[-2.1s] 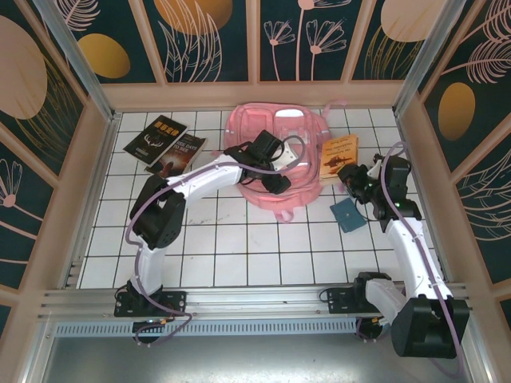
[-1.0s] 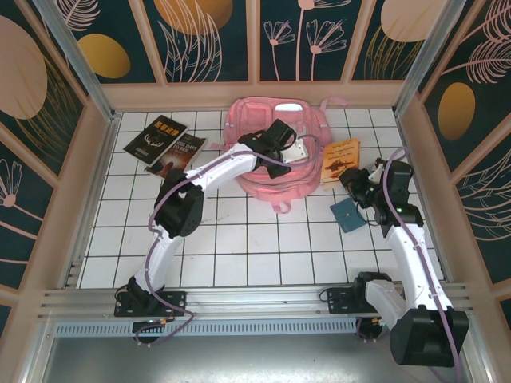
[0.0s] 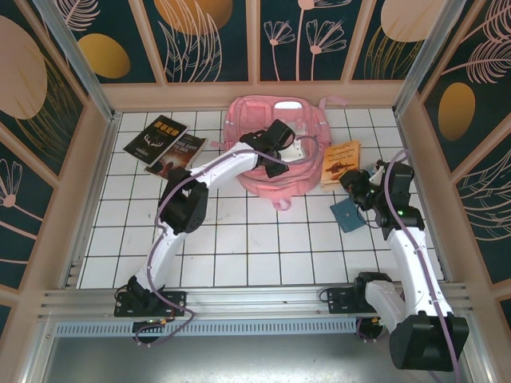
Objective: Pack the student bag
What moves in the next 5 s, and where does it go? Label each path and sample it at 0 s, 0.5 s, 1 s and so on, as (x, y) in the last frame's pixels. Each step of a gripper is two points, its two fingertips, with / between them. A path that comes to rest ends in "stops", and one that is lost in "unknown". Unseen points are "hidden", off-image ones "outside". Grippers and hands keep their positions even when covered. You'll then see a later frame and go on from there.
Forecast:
pink backpack: (275, 147) (279, 149) (280, 152) (279, 155) (279, 157) (277, 160) (276, 163) stops
orange book: (341, 165) (314, 171) (290, 165) hidden hidden hidden hidden hidden hidden hidden hidden
brown Three Days to See book: (176, 156) (176, 156) (176, 156) (176, 156) (176, 156) (176, 156) (176, 156) (176, 156) (176, 157) (183, 173) (194, 195)
robot's left gripper: (279, 163)/(279, 164) (273, 130)/(274, 131) (275, 130)/(276, 130) (273, 127)/(274, 128) (272, 130)/(273, 130) (271, 129)/(272, 130) (253, 136)/(269, 143) (174, 147)/(197, 141) (175, 165)/(196, 158) (181, 183)/(198, 173) (203, 208)/(220, 192)
robot's right gripper: (341, 177)/(343, 181) (325, 184)/(327, 188) (295, 180)/(298, 183) (276, 154)/(278, 157) (272, 143)/(280, 153) (282, 159)/(288, 168) (316, 174)/(327, 188) (310, 168)/(328, 182) (295, 166)/(313, 180) (292, 167)/(310, 180) (276, 175)/(295, 186)

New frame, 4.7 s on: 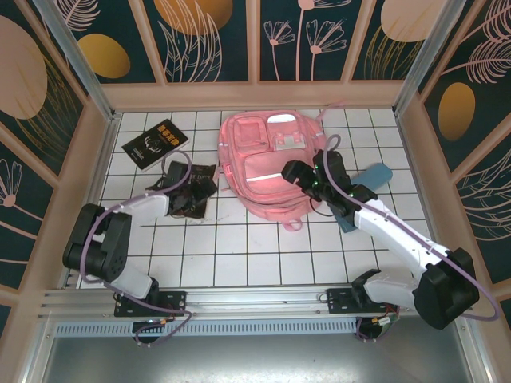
brown Three Days to See book: (191, 191) (196, 199) (196, 199) (200, 199) (202, 199) (204, 201) (207, 195) (207, 183) (199, 154) (210, 132) (210, 129)
robot's left gripper: (196, 203)/(213, 190) (184, 189)/(202, 173) (165, 212)/(180, 197) (177, 213)/(189, 201) (183, 214)/(194, 203) (184, 215)/(200, 199) (195, 205)/(206, 191) (199, 192)/(200, 190) (189, 154)/(189, 152) (208, 140)/(208, 138) (204, 134)/(204, 132)
robot's right gripper: (287, 170)/(304, 182) (250, 181)/(268, 188) (212, 203)/(223, 204) (212, 205)/(221, 206) (218, 204)/(222, 204) (222, 202)/(223, 202) (225, 196)/(226, 197) (228, 186)/(237, 191) (243, 166)/(256, 179) (229, 147)/(236, 165) (231, 138)/(232, 151)

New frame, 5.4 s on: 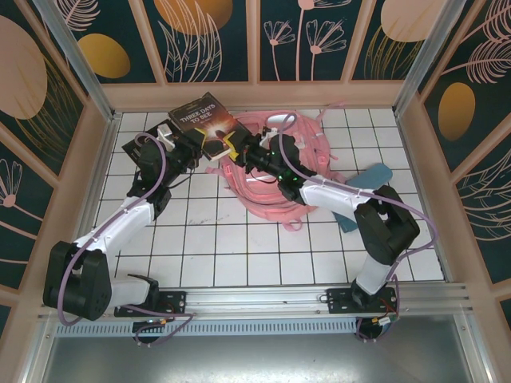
brown Three Days to See book: (210, 126) (269, 134) (323, 144) (350, 162) (346, 169) (347, 170) (347, 168) (341, 169) (331, 171) (305, 173) (291, 158)
robot's left gripper: (205, 134)/(205, 132) (206, 148)/(213, 133) (243, 163)/(263, 160) (272, 177)/(292, 189) (276, 176)/(290, 194) (276, 173)/(287, 191) (277, 174)/(284, 187) (283, 168)/(283, 168) (280, 139)/(280, 139) (282, 134)/(282, 134) (281, 132)/(281, 133)
robot's right gripper: (225, 138)/(226, 144) (259, 142)/(260, 144) (330, 156)/(332, 158) (352, 171)/(354, 174) (348, 177)/(350, 179) (348, 178)/(350, 180) (350, 178)/(352, 180) (354, 179)/(356, 181) (336, 181)/(338, 183) (309, 180)/(310, 182) (296, 160)/(297, 162)

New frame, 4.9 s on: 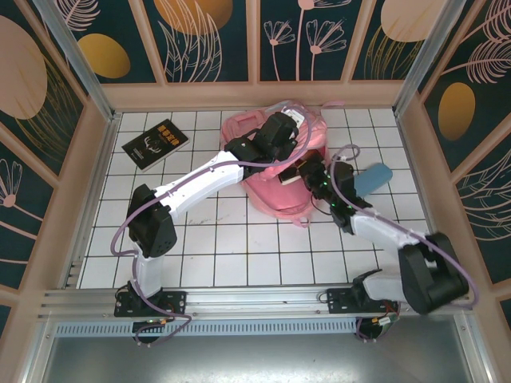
black book with antlers and yellow title: (155, 144) (155, 144) (155, 144) (155, 144) (155, 144) (155, 144) (155, 144) (172, 170) (189, 195) (192, 200) (192, 200)
robot's left gripper: (282, 133)/(282, 134) (279, 127)/(279, 127) (278, 126)/(279, 126) (280, 130)/(281, 131) (265, 155)/(284, 164) (168, 140)/(192, 132) (148, 155)/(167, 142) (163, 170)/(180, 156) (207, 204)/(226, 192) (168, 189)/(189, 173) (157, 203)/(175, 187)
robot's right gripper: (301, 165)/(302, 167) (287, 146)/(288, 147) (288, 148)/(295, 161) (310, 174)/(317, 188) (336, 175)/(346, 192) (300, 164)/(317, 177) (284, 165)/(301, 176) (283, 166)/(300, 177) (276, 169)/(293, 180) (238, 180)/(255, 184) (204, 187)/(216, 186)

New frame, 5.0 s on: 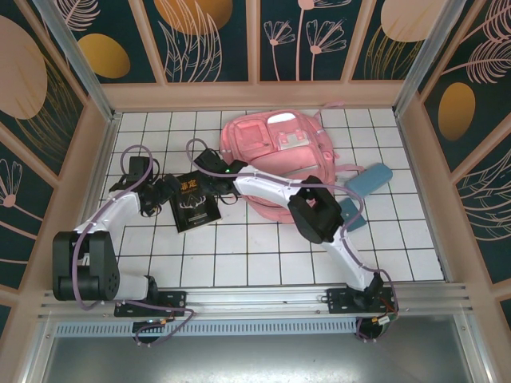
black book with antlers and yellow title: (192, 200) (193, 201) (203, 208) (208, 211) (207, 211) (207, 210) (206, 208) (209, 206) (225, 192) (229, 191) (207, 186)
robot's left gripper: (157, 203)/(175, 187) (163, 205)/(179, 191) (173, 209)/(188, 197) (185, 216)/(201, 207) (186, 217)/(198, 210) (186, 217)/(198, 210) (186, 217)/(198, 210) (184, 208)/(202, 197) (202, 199)/(216, 187) (213, 195)/(218, 190) (194, 181)/(197, 180)
robot's right gripper: (204, 187)/(216, 186) (209, 193)/(220, 191) (226, 209)/(237, 208) (225, 208)/(235, 208) (224, 204)/(230, 205) (211, 196)/(217, 197) (213, 200)/(220, 201) (221, 199)/(222, 199) (239, 186)/(239, 186) (243, 186)/(244, 186) (249, 167)/(265, 173)

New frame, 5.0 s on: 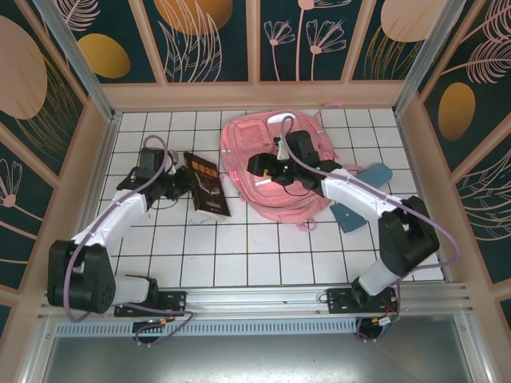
black book with antlers and yellow title: (207, 186) (208, 136) (222, 124) (224, 124) (225, 126) (268, 136) (333, 153) (358, 166) (361, 171) stops
robot's left gripper: (195, 182)/(197, 180) (195, 138)/(197, 136) (209, 127)/(209, 124) (210, 128)/(210, 126) (211, 129)/(211, 126) (225, 151)/(235, 136) (265, 170)/(287, 173) (282, 179)/(300, 190) (277, 176)/(296, 192) (283, 176)/(286, 180) (279, 143)/(280, 144)
robot's right gripper: (249, 167)/(265, 173) (246, 161)/(258, 176) (242, 141)/(242, 159) (245, 139)/(244, 147) (243, 139)/(243, 143) (273, 145)/(274, 148) (337, 157)/(339, 160) (368, 172)/(370, 175) (362, 176)/(364, 179) (362, 176)/(363, 179) (357, 178)/(358, 181)

